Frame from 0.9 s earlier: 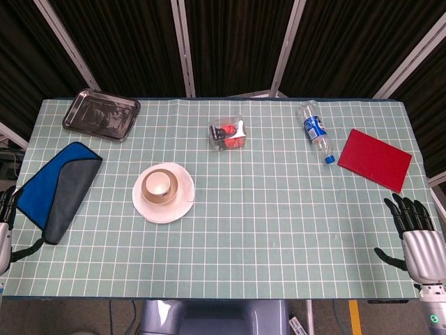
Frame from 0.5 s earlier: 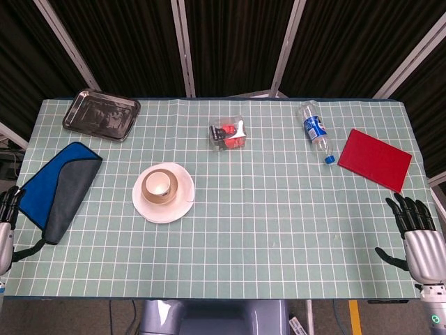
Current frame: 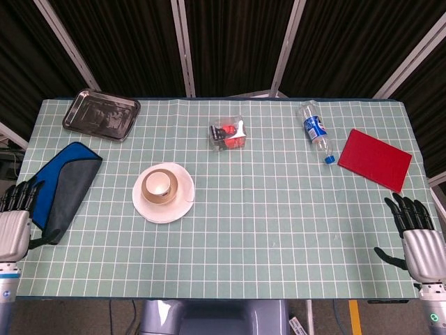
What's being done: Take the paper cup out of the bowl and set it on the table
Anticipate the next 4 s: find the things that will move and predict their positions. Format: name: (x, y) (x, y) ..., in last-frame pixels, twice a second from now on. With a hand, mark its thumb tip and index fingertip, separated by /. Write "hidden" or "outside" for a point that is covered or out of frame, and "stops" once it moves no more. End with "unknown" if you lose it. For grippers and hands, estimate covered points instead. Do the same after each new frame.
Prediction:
white paper cup: (158, 184) (158, 184) (158, 184) (160, 184) (161, 186) (145, 182) (123, 191) (118, 199) (116, 205)
left robot hand: (59, 230)/(44, 181) (111, 200)/(114, 174) (144, 195)/(146, 179) (154, 194)/(157, 185) (151, 188)/(155, 186) (133, 184)/(138, 183) (111, 192)/(116, 191) (107, 203)/(111, 201) (100, 219)/(103, 203)
right robot hand: (374, 248)/(385, 198) (377, 247)/(389, 197) (380, 246)/(396, 195) (381, 246)/(397, 194) (381, 246)/(397, 194) (381, 246)/(397, 195) (379, 247)/(393, 196) stops

